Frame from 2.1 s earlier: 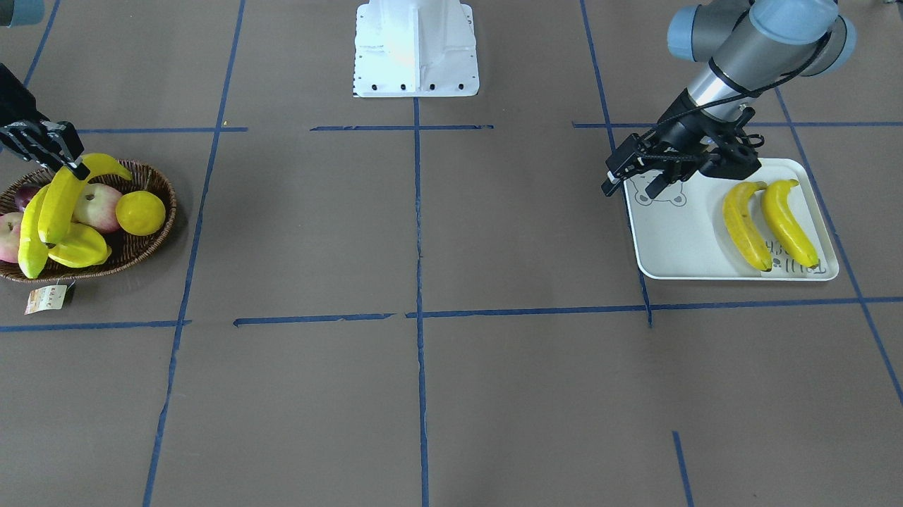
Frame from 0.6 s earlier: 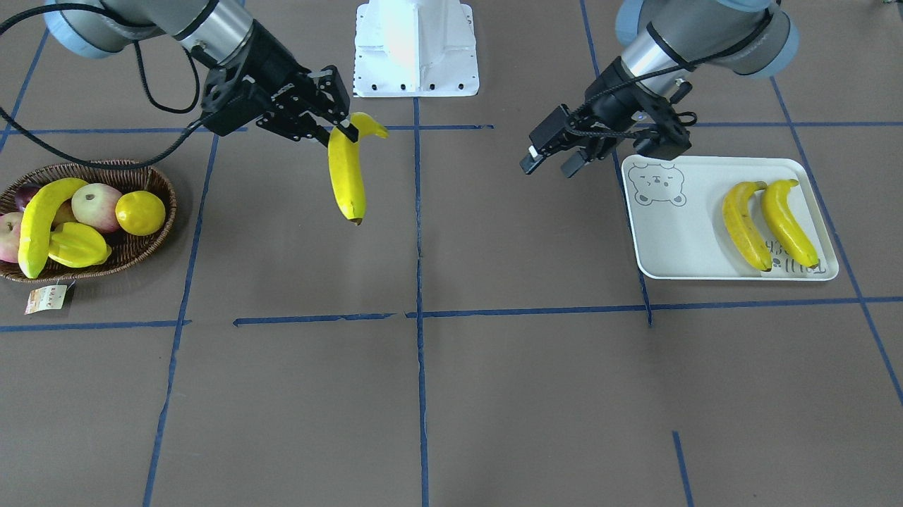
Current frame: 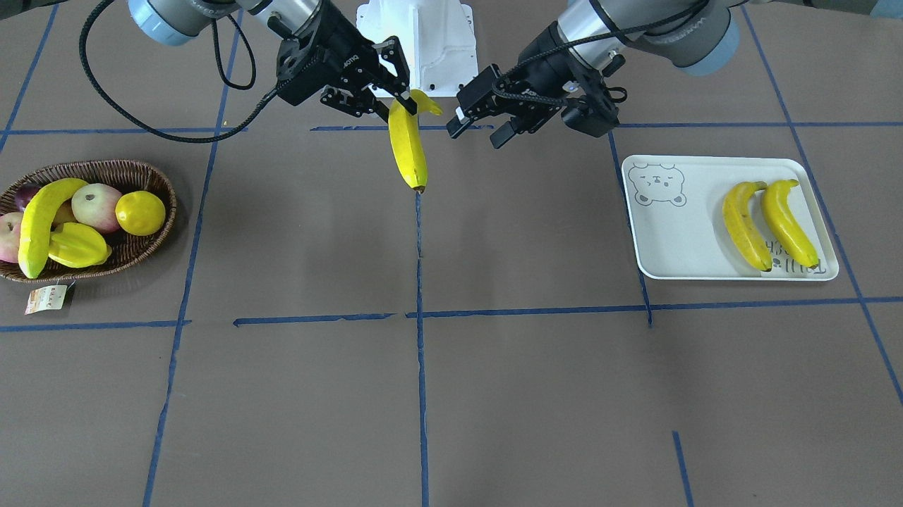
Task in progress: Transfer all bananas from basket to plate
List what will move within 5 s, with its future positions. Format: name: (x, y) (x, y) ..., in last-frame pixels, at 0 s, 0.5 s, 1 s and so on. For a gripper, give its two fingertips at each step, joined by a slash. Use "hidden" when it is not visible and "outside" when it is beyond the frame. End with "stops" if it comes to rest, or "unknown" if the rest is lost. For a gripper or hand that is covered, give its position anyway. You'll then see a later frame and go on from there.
yellow banana with dark tip: (406, 139) (417, 135) (426, 132) (430, 130) (470, 146) (565, 181) (650, 208) (704, 219) (714, 223) (724, 227) (724, 227)
robot's left gripper: (491, 143)/(451, 132) (458, 132)/(416, 119) (440, 133)/(399, 120) (424, 136)/(408, 131) (439, 149)/(425, 145) (535, 193)/(522, 193) (662, 228)/(649, 231) (712, 236)/(699, 240) (738, 235)/(720, 242) (747, 222)/(707, 234) (720, 206)/(680, 215)
robot's right gripper: (416, 111)/(398, 122) (427, 100)/(409, 112) (433, 93)/(416, 105) (430, 89)/(412, 102) (431, 67)/(387, 100) (393, 73)/(348, 105) (366, 93)/(321, 120) (360, 98)/(315, 124) (347, 105)/(301, 130) (293, 124)/(245, 141) (172, 134)/(120, 147)

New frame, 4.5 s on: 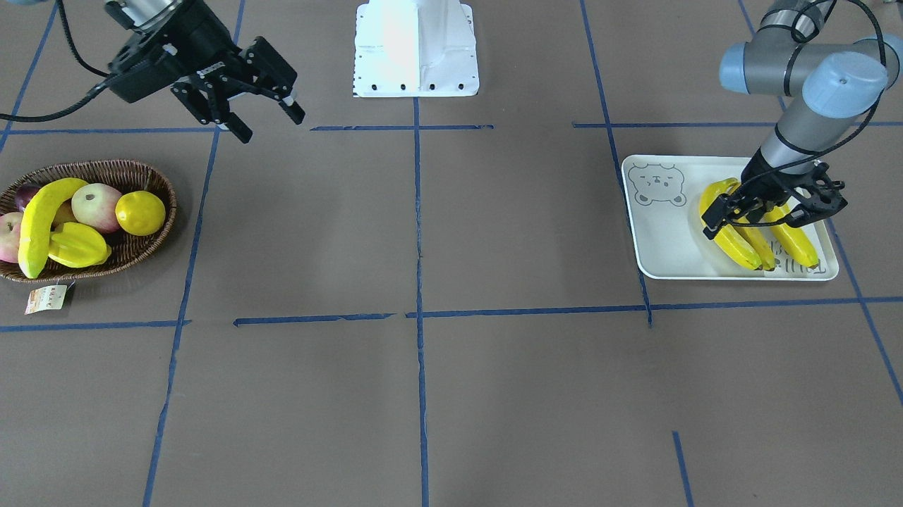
bright yellow banana: (38, 220) (38, 220) (38, 220) (38, 220) (38, 220) (38, 220) (42, 210) (46, 199) (97, 188) (212, 175) (326, 163)
robot's left gripper: (748, 222)/(708, 235) (721, 207)/(681, 216) (695, 201)/(656, 210) (691, 200)/(651, 208) (691, 200)/(651, 208) (690, 200)/(650, 208) (690, 200)/(650, 208) (688, 198)/(648, 205) (655, 196)/(615, 201) (568, 180)/(531, 181) (501, 158)/(463, 151)
robot's right gripper: (296, 123)/(248, 140) (176, 134)/(124, 147) (70, 160)/(24, 173) (40, 186)/outside (66, 192)/(22, 196) (74, 191)/(35, 195) (66, 188)/(50, 190) (37, 159)/(24, 165) (148, 177)/(134, 185) (315, 168)/(299, 177) (395, 133)/(380, 144)

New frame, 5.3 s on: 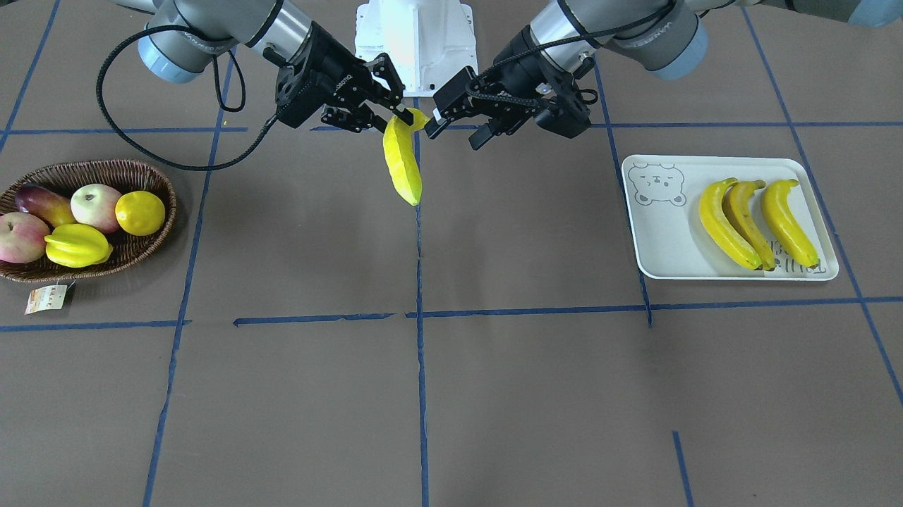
bright yellow banana: (401, 155) (414, 150) (425, 147) (430, 151) (435, 154) (467, 166) (590, 205) (655, 224) (674, 226) (687, 228) (687, 228)
robot's left gripper: (471, 145)/(431, 134) (451, 149)/(409, 138) (440, 150)/(399, 140) (423, 151)/(405, 147) (423, 151)/(407, 147) (457, 177)/(442, 175) (596, 228)/(582, 231) (678, 229)/(664, 233) (693, 226)/(674, 233) (698, 216)/(658, 227) (769, 218)/(721, 220)
robot's right gripper: (413, 122)/(397, 134) (429, 111)/(414, 123) (433, 108)/(417, 120) (433, 107)/(418, 120) (438, 91)/(408, 116) (434, 81)/(392, 114) (411, 82)/(365, 113) (384, 107)/(336, 132) (323, 144)/(273, 163) (208, 187)/(148, 201) (39, 209)/outside

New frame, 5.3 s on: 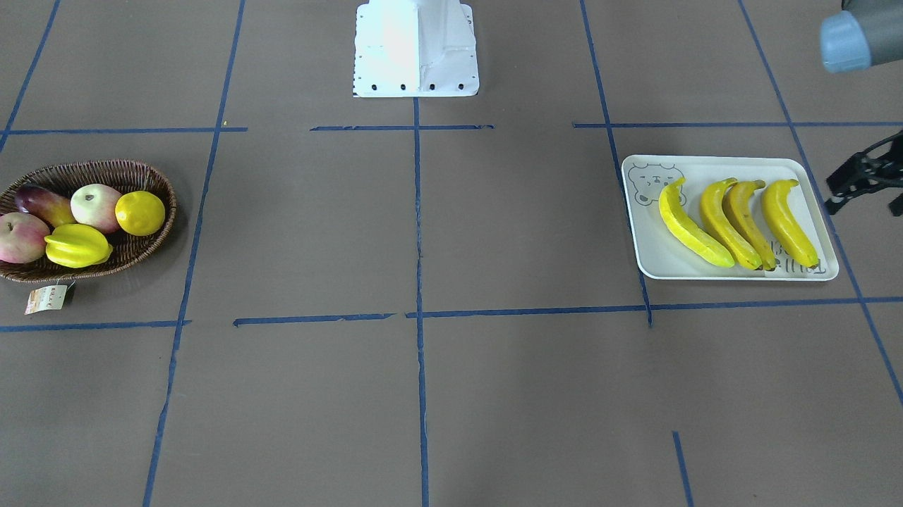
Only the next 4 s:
robot's left gripper: (887, 213)/(828, 211) outside outside stops

